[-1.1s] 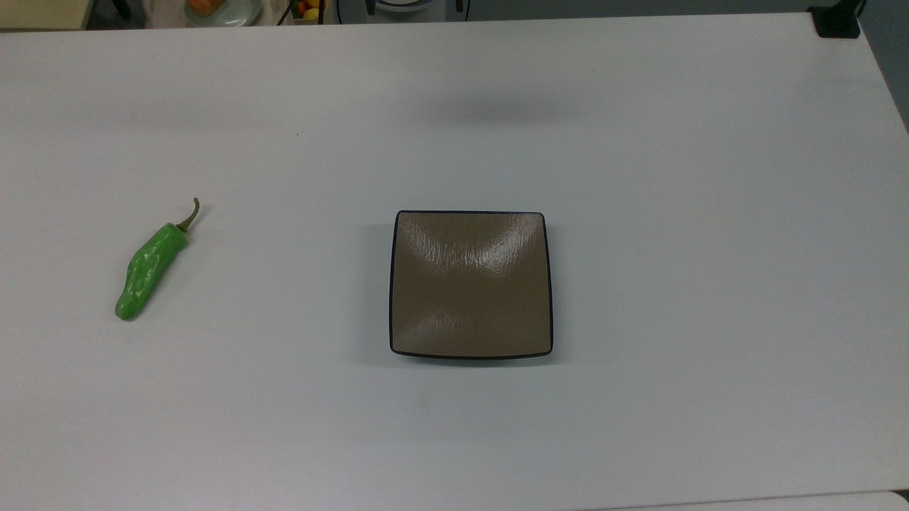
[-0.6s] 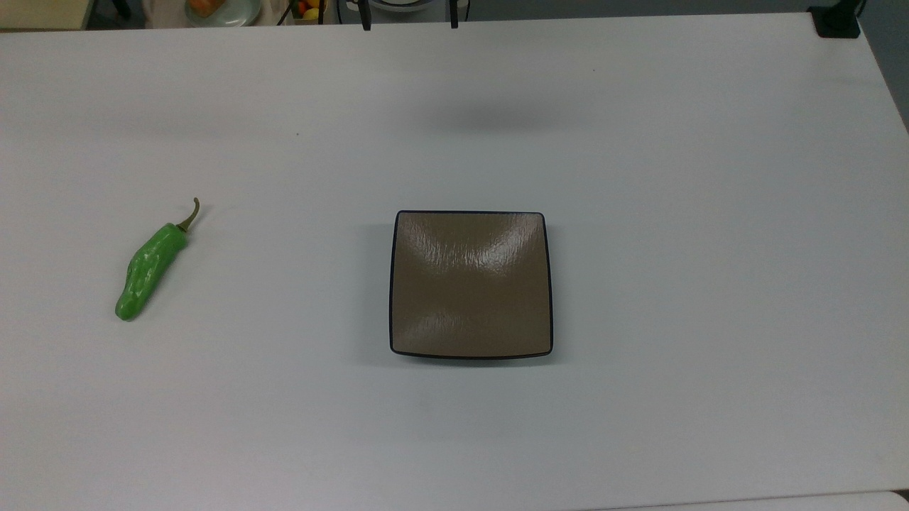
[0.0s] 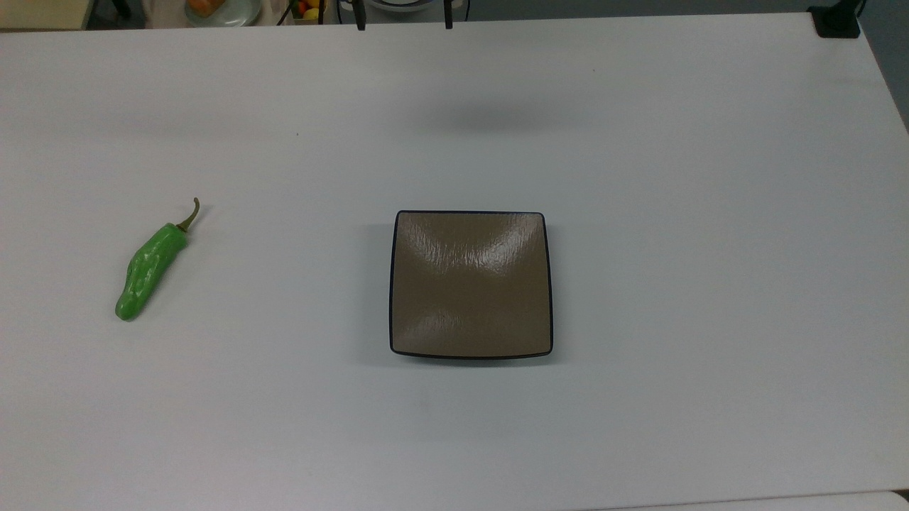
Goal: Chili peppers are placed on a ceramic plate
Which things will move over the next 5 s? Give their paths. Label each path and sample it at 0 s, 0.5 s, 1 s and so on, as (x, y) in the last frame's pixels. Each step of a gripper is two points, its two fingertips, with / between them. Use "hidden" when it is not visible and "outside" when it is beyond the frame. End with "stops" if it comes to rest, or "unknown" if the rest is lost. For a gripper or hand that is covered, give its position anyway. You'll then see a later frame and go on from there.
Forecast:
green chili pepper: (152, 267) (152, 267) (152, 267) (152, 267) (152, 267) (152, 267) (152, 267) (153, 269) (159, 264) (201, 226) (320, 197)
black two-finger gripper: (361, 30)/(449, 28) (275, 31)/(360, 40) (158, 72)/(230, 95) (97, 142)/(156, 174) (92, 192)/(147, 224) (114, 238)/(167, 268) (127, 255)/(171, 281) (138, 264)/(165, 282) (144, 260)/(171, 277) (186, 224)/(217, 239) (304, 196)/(336, 208)

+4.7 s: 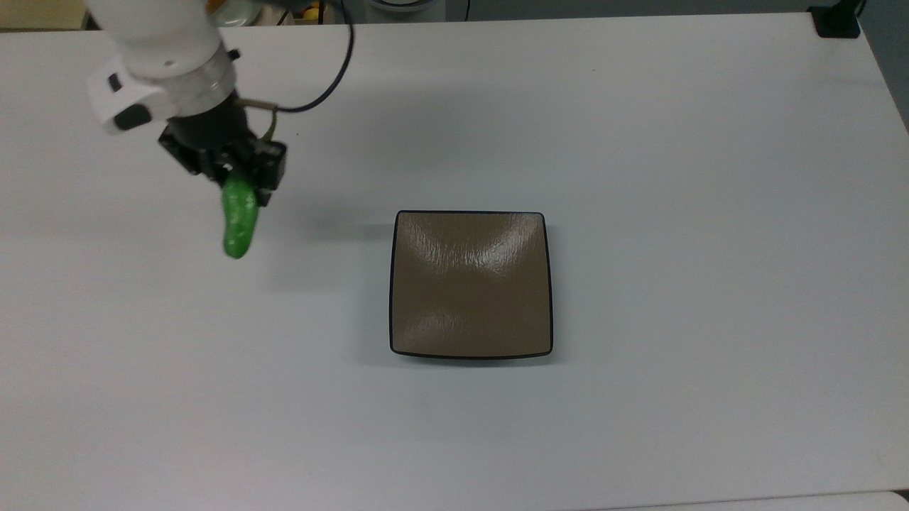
green chili pepper: (246, 194) (387, 199) (449, 254) (466, 279) (473, 288) (470, 289) (463, 288) stops
black two-finger gripper: (230, 192)/(263, 206) (370, 199)/(403, 211) (433, 256)/(465, 267) (450, 279)/(480, 291) (456, 288)/(487, 299) (452, 285)/(498, 303) (443, 274)/(507, 299) (435, 229)/(506, 253) (390, 70)/(471, 93) (365, 42)/(452, 46) (349, 24)/(439, 14)

